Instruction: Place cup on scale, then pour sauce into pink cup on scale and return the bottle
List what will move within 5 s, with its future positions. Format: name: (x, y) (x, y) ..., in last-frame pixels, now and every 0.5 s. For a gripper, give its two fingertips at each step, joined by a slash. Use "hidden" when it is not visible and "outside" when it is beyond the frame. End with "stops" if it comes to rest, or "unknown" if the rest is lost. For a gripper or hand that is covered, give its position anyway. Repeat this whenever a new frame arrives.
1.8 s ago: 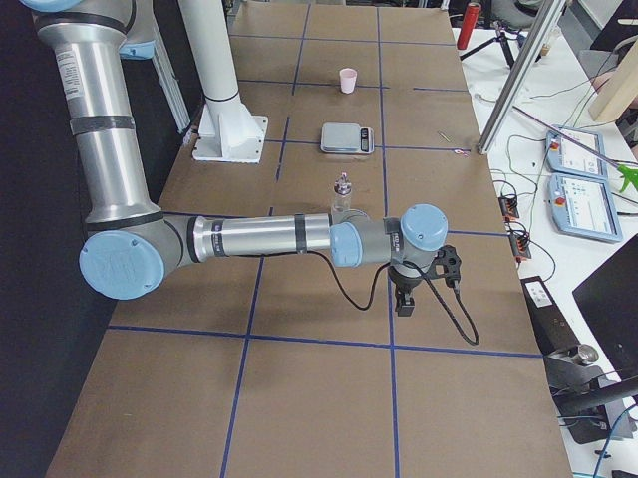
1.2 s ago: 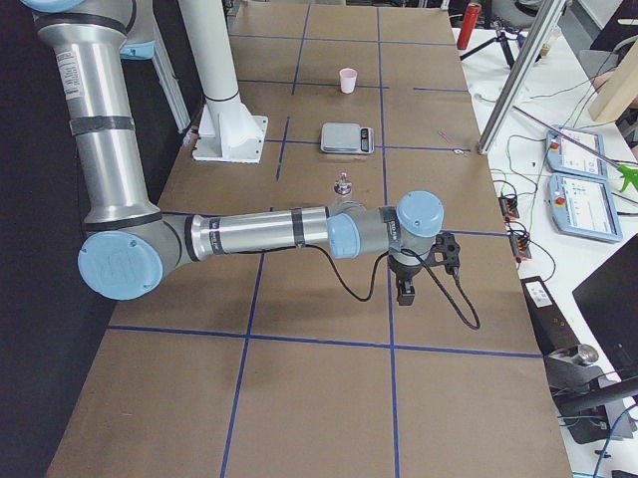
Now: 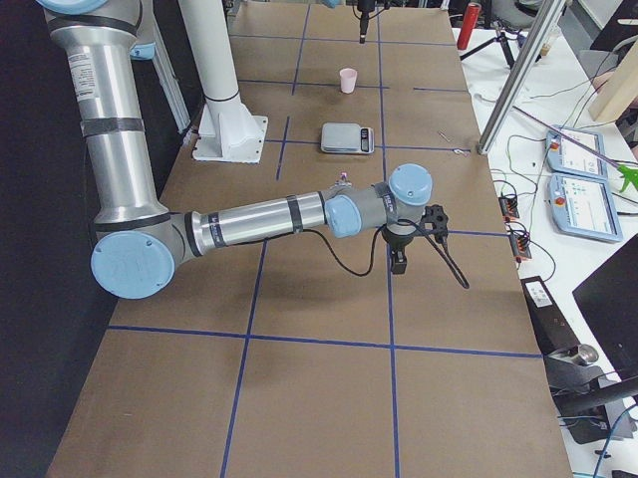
pink cup: (348, 81) (348, 81) (348, 81) (348, 81) (348, 81) (350, 86) (352, 96) (352, 105) (348, 113) (344, 121) (343, 125)
robot's left gripper: (362, 37)/(362, 44) (357, 54)/(356, 62) (353, 63)/(352, 72) (350, 68)/(349, 76) (348, 73)/(348, 78) (350, 75)/(350, 76) (355, 83)/(356, 83) (347, 104)/(347, 104) (342, 114)/(343, 114) (341, 118)/(341, 118) (341, 119)/(341, 120)

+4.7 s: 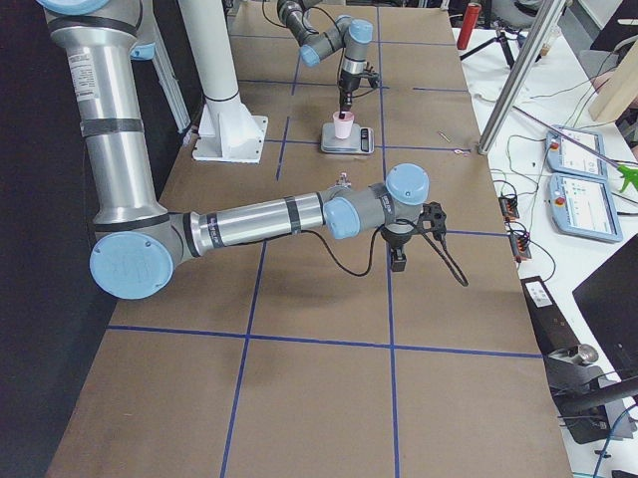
robot's left gripper: (341, 118)/(341, 119) (341, 119)/(341, 120) (347, 100)/(348, 105) (356, 79)/(359, 84) (362, 67)/(365, 70) (371, 50)/(373, 54) (376, 43)/(377, 47) stops
robot's right gripper: (388, 236)/(393, 266) (388, 236)/(393, 266) (386, 218)/(391, 247) (364, 170)/(364, 197) (332, 151)/(331, 173) (324, 156)/(320, 176) (325, 165)/(322, 183) (329, 179)/(327, 198) (329, 184)/(327, 203) (328, 190)/(327, 209) (332, 193)/(331, 211)

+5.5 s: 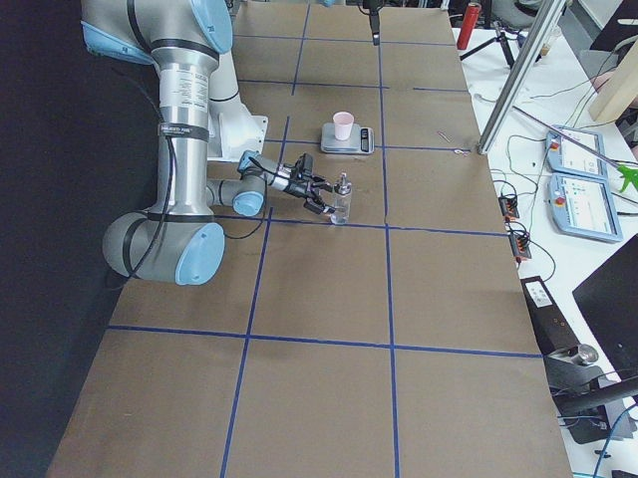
clear glass sauce bottle: (341, 201) (341, 201) (341, 201) (341, 201) (341, 201) (342, 199) (345, 183) (351, 167) (357, 151) (361, 138) (359, 138)
robot's right gripper: (335, 193)/(335, 211) (337, 194)/(337, 212) (340, 198)/(341, 216) (344, 199)/(344, 217) (345, 199)/(345, 217) (347, 200)/(348, 213) (350, 183)/(353, 195) (358, 164)/(362, 172) (365, 152)/(369, 154) (365, 151)/(370, 144) (363, 148)/(366, 136)

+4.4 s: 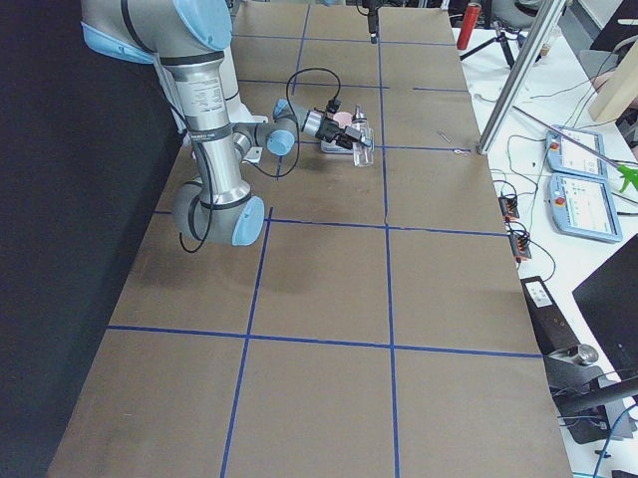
clear glass sauce bottle: (362, 138) (360, 138) (358, 138) (356, 136) (357, 131) (358, 129) stops
robot's right gripper: (365, 150)/(371, 145) (363, 148)/(367, 136) (362, 146)/(365, 134) (363, 144)/(366, 131) (364, 141)/(367, 125) (366, 137)/(368, 120) (366, 135)/(369, 117) (367, 135)/(369, 117) (367, 135)/(369, 117) (367, 133)/(369, 115) (365, 136)/(368, 122)

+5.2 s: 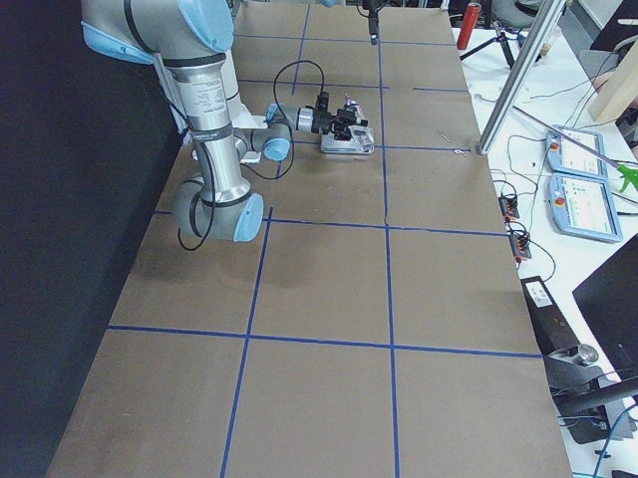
clear glass sauce bottle: (357, 126) (355, 136) (353, 145) (352, 160) (352, 187) (349, 192) (346, 196) (344, 197) stops
robot's right gripper: (365, 136)/(367, 126) (363, 132)/(366, 132) (359, 146)/(362, 149) (359, 164)/(360, 175) (359, 191)/(357, 205) (356, 196)/(354, 210) (354, 196)/(351, 210) (350, 197)/(348, 211) (348, 200)/(346, 214) (347, 200)/(345, 214) (338, 195)/(336, 213)

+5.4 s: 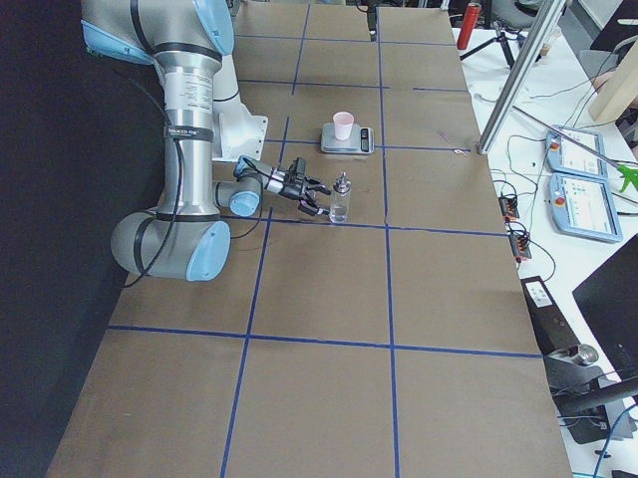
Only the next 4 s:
robot's left gripper: (375, 37)/(374, 42) (375, 38)/(374, 43) (376, 39)/(375, 45) (382, 36)/(379, 43) (386, 24)/(382, 32) (394, 8)/(389, 17) outside/(390, 2) outside outside/(372, 1)
robot's right gripper: (331, 195)/(329, 212) (317, 193)/(317, 212) (311, 210)/(312, 230) (309, 224)/(312, 245) (323, 235)/(326, 256) (348, 246)/(350, 271) (382, 268)/(384, 297) (382, 274)/(385, 307) (372, 272)/(376, 306)

